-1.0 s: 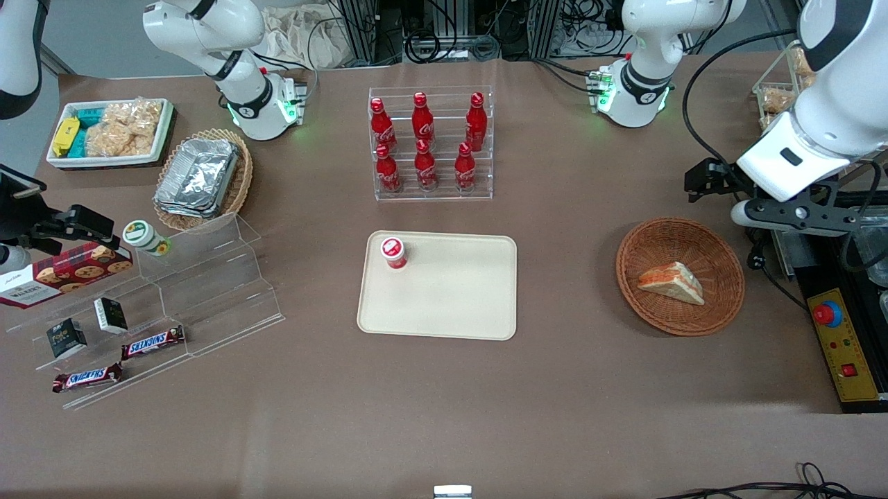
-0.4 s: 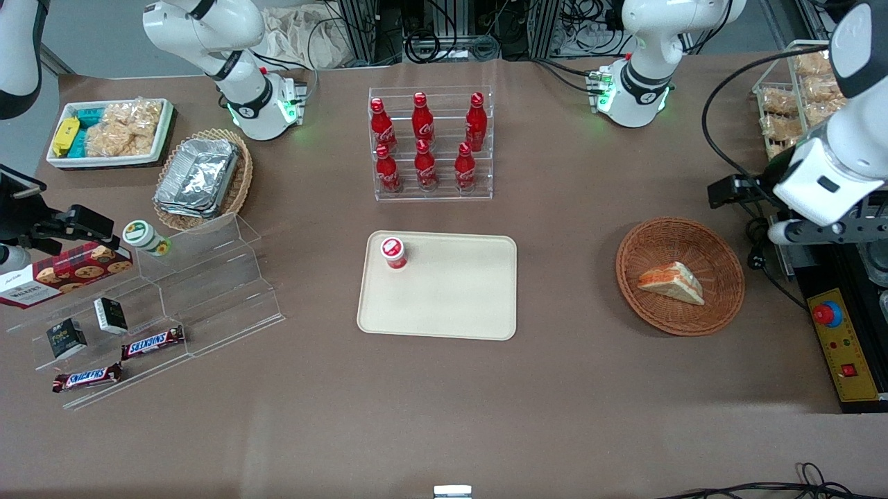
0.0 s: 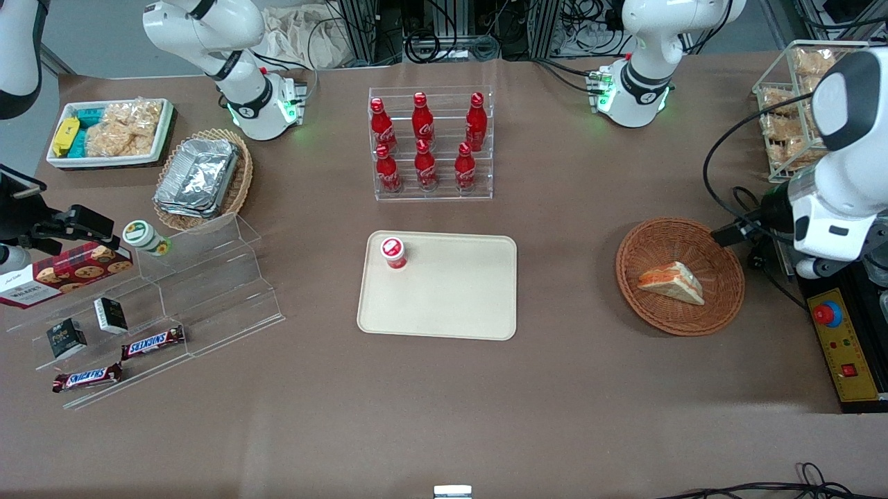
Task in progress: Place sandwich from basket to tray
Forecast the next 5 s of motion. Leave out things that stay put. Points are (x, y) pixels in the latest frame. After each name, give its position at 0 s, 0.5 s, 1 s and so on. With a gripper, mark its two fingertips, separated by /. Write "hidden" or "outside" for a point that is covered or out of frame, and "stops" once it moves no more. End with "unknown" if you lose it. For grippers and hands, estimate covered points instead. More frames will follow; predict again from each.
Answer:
triangular sandwich: (672, 283) (672, 283) (672, 283) (672, 283) (667, 281) (646, 274) (597, 274) (513, 281) (490, 291) stops
right gripper: (794, 263)/(824, 251) (744, 284)/(752, 259) (703, 293)/(706, 266) (687, 293)/(690, 270) (672, 291)/(675, 272) (651, 285)/(658, 267) (599, 283)/(610, 271) (506, 286)/(523, 285) (482, 296)/(500, 296) (479, 298)/(502, 298) (576, 275)/(612, 275)

